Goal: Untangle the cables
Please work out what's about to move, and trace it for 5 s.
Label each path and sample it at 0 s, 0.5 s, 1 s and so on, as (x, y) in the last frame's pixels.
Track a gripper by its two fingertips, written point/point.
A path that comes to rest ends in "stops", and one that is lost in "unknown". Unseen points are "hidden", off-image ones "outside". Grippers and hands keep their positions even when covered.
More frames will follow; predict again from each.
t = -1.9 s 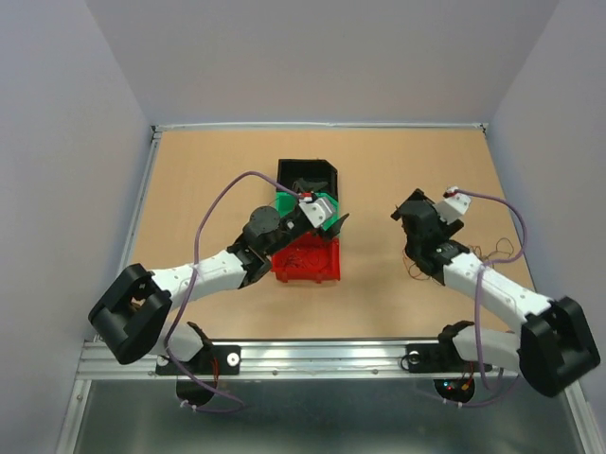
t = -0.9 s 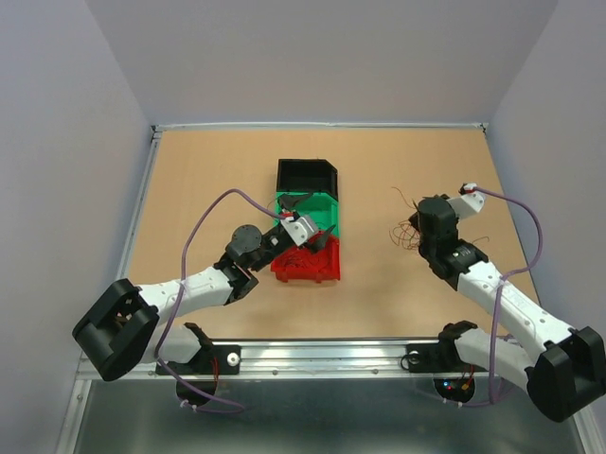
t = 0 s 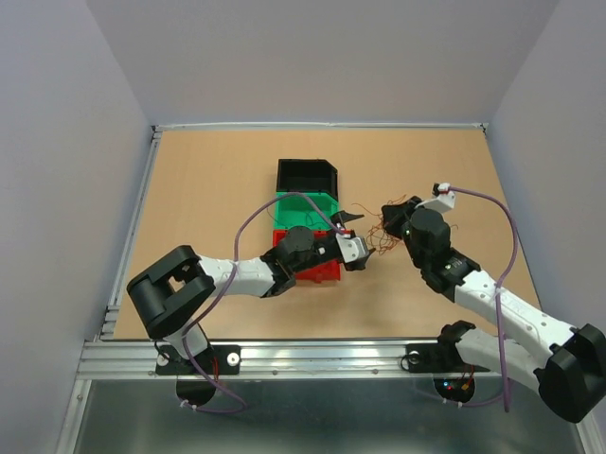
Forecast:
orange cable: (385, 228) (377, 235) (371, 245) (337, 217) (325, 198) (312, 186) (300, 171) (312, 157) (300, 169) (294, 174) (297, 173)
long orange cable: (388, 231) (382, 236) (372, 252) (371, 249) (373, 249) (380, 246) (392, 229) (399, 227) stops
thin dark cable: (396, 232) (387, 236) (371, 259) (370, 254) (386, 249) (402, 245) (398, 234) (405, 233) stops
thin dark cable: (402, 231) (394, 236) (372, 258) (370, 258) (373, 256) (375, 253) (388, 230) (396, 224) stops
robot's left gripper: (364, 216)/(375, 247) (366, 226)/(366, 226) (354, 232)/(354, 232) (317, 191)/(317, 191) (306, 182)/(306, 182) (296, 175)/(296, 175) (297, 158)/(297, 158) (305, 142)/(305, 142) (294, 183)/(294, 183) (290, 167)/(290, 167) (293, 160)/(293, 160)
robot's right gripper: (384, 206)/(384, 206) (373, 208)/(378, 210) (402, 208)/(409, 214) (388, 203)/(410, 211) (334, 238)/(351, 229) (336, 232)/(336, 232) (413, 201)/(424, 209) (409, 200)/(427, 212) (406, 201)/(424, 213) (404, 200)/(421, 211) (401, 200)/(418, 211)

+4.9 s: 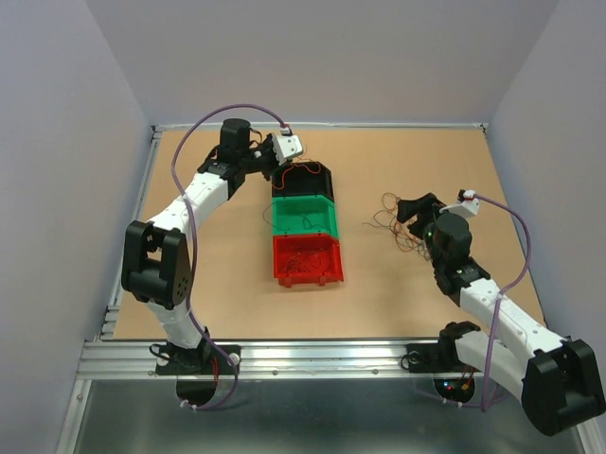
red bin: (308, 259) (308, 259) (308, 259) (308, 259) (313, 260) (321, 259) stops
orange cable: (296, 172) (298, 175) (300, 172) (301, 179) (301, 185) stops
long orange cable: (399, 227) (399, 227) (399, 227) (399, 227) (399, 227) (399, 227) (399, 227) (394, 223) (391, 223) (380, 228) (370, 237)
thin dark cable: (405, 233) (405, 233) (405, 233) (405, 233) (405, 233) (405, 233) (405, 233) (401, 228) (401, 234) (395, 240) (386, 245)
thin dark cable: (396, 224) (396, 224) (396, 224) (396, 224) (396, 224) (396, 224) (396, 224) (392, 222) (389, 230) (385, 245) (382, 253)
robot's left gripper: (293, 160)/(293, 160) (296, 167)/(296, 167) (292, 152)/(292, 152) (296, 158)/(296, 158) (303, 183)/(303, 183) (298, 142)/(313, 168) (287, 149)/(310, 171) (293, 163)/(317, 188) (310, 176)/(328, 204) (329, 191)/(341, 223) (337, 201)/(346, 232)
robot's right gripper: (401, 200)/(418, 211) (399, 201)/(417, 212) (398, 201)/(416, 211) (397, 201)/(414, 211) (395, 202)/(413, 212) (393, 218)/(411, 231) (398, 217)/(412, 228) (389, 218)/(389, 218) (385, 198)/(385, 198) (373, 207)/(373, 207) (351, 225)/(351, 225)

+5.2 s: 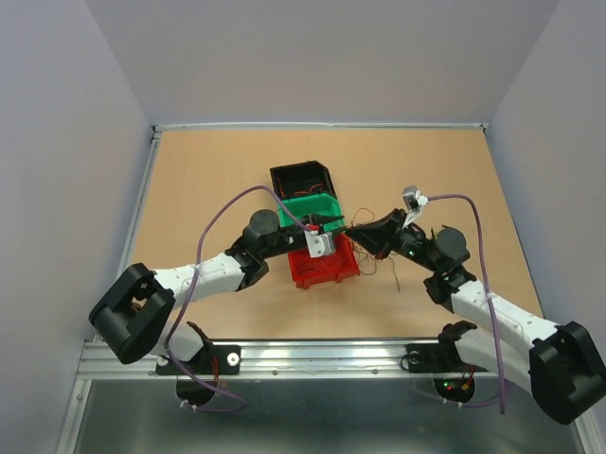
long orange cable: (366, 241) (365, 242) (365, 245) (363, 251) (358, 241) (351, 208) (345, 174) (337, 151) (325, 162) (328, 151) (315, 132)
thin dark cable: (382, 247) (379, 247) (377, 249) (375, 253) (373, 255) (389, 245) (404, 235) (415, 229) (408, 235) stops
robot's left gripper: (344, 218)/(346, 226) (348, 234)/(348, 234) (342, 223)/(342, 223) (338, 219)/(338, 219) (340, 192)/(340, 192) (314, 55)/(314, 55) (279, 39)/(279, 39) (286, 88)/(286, 88) (285, 71)/(285, 71) (297, 71)/(297, 71) (241, 6)/(241, 6)
robot's right gripper: (345, 230)/(345, 230) (356, 216)/(356, 216) (356, 216)/(361, 212) (352, 220)/(361, 213) (344, 228)/(355, 221) (350, 223)/(350, 223) (417, 203)/(417, 203) (404, 211)/(419, 221) (399, 210)/(423, 227) (372, 214)/(397, 225) (403, 216)/(403, 216)

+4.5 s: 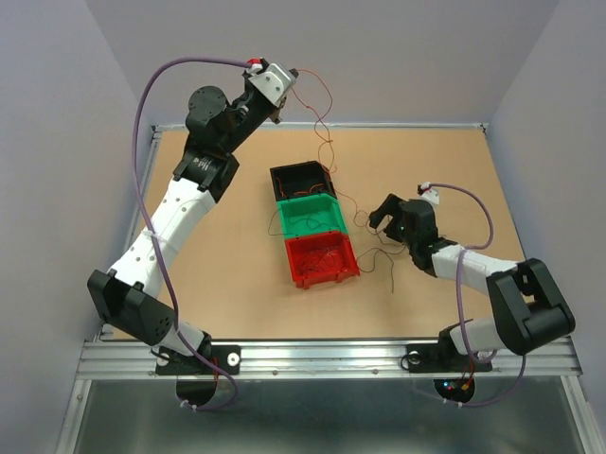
long orange cable: (328, 151) (315, 132) (303, 113) (295, 104) (294, 96) (294, 113) (295, 103) (289, 96) (302, 125) (299, 172) (303, 178)
robot's left gripper: (297, 71)/(297, 71) (241, 6)/(241, 6) (257, 30)/(257, 30) (265, 37)/(265, 37) (268, 33)/(268, 33) (278, 24)/(278, 24) (280, 26)/(280, 26) (274, 1)/(274, 1) (285, 52)/(285, 52) (295, 131)/(295, 131) (307, 161)/(307, 161)
robot's right gripper: (372, 214)/(397, 225) (403, 216)/(403, 216) (399, 206)/(422, 225) (397, 203)/(420, 221) (397, 202)/(420, 220) (395, 203)/(418, 220) (393, 201)/(417, 218) (392, 200)/(415, 216) (390, 202)/(413, 218) stops

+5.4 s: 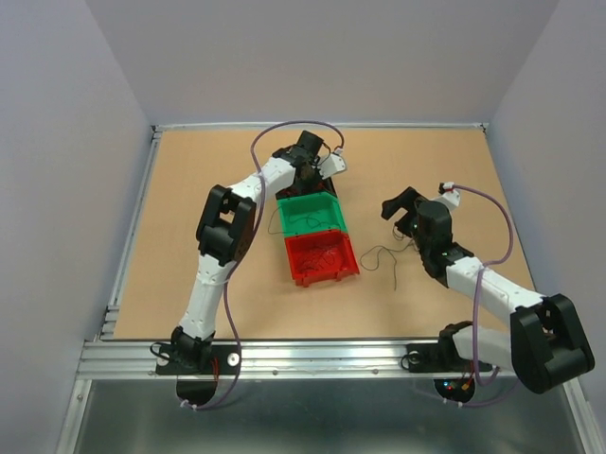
thin dark cable: (408, 234) (408, 234) (408, 234) (394, 214) (366, 220) (354, 225) (352, 226) (350, 218) (349, 181) (323, 204) (317, 237)
thin dark cable: (388, 253) (388, 253) (388, 253) (388, 251) (379, 252) (375, 253) (375, 253) stops
robot's left gripper: (300, 186)/(300, 186) (295, 171)/(298, 177) (287, 156)/(306, 183) (290, 167)/(310, 194) (324, 195)/(335, 229) (326, 200)/(336, 232) (345, 219)/(348, 237) (345, 218)/(345, 218) (329, 185)/(329, 185) (312, 194)/(312, 194) (308, 232)/(308, 232)
robot's right gripper: (385, 202)/(408, 216) (391, 208)/(414, 224) (394, 219)/(417, 234) (385, 197)/(385, 197) (343, 217)/(343, 217) (339, 221)/(339, 221) (338, 221)/(338, 221) (344, 208)/(367, 208) (356, 207)/(381, 213) (358, 207)/(383, 213) (362, 207)/(387, 214)

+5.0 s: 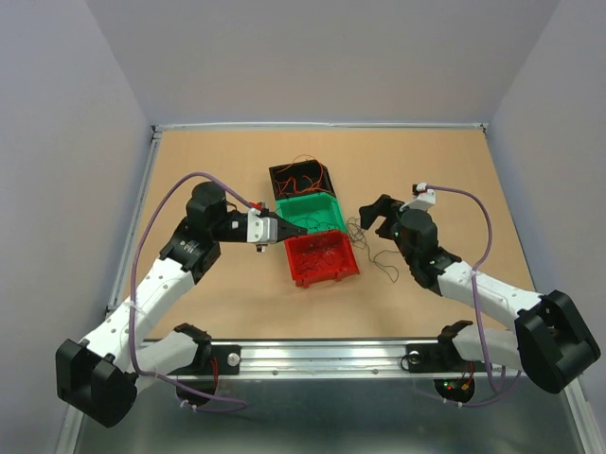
thin dark cable: (317, 237) (318, 255) (317, 257) stops
thin dark cable: (371, 250) (371, 250) (372, 249) (373, 246) (375, 243) (378, 238) (380, 241) (382, 242) (326, 165) (347, 199) (355, 220)
robot's left gripper: (308, 232)/(308, 232) (318, 264)/(318, 264) (307, 234)/(311, 263) (298, 211)/(309, 243) (290, 204)/(304, 236) (280, 194)/(300, 224) (343, 202)/(350, 236) (365, 232)/(365, 232) (315, 161)/(315, 161) (335, 198)/(335, 198) (345, 220)/(345, 220)
robot's right gripper: (362, 207)/(387, 214) (364, 205)/(389, 212) (349, 216)/(376, 222) (362, 226)/(362, 226) (360, 210)/(360, 210) (373, 206)/(374, 206) (377, 203)/(377, 203) (378, 203)/(379, 203) (351, 223)/(375, 228) (338, 220)/(361, 213) (329, 226)/(347, 214)

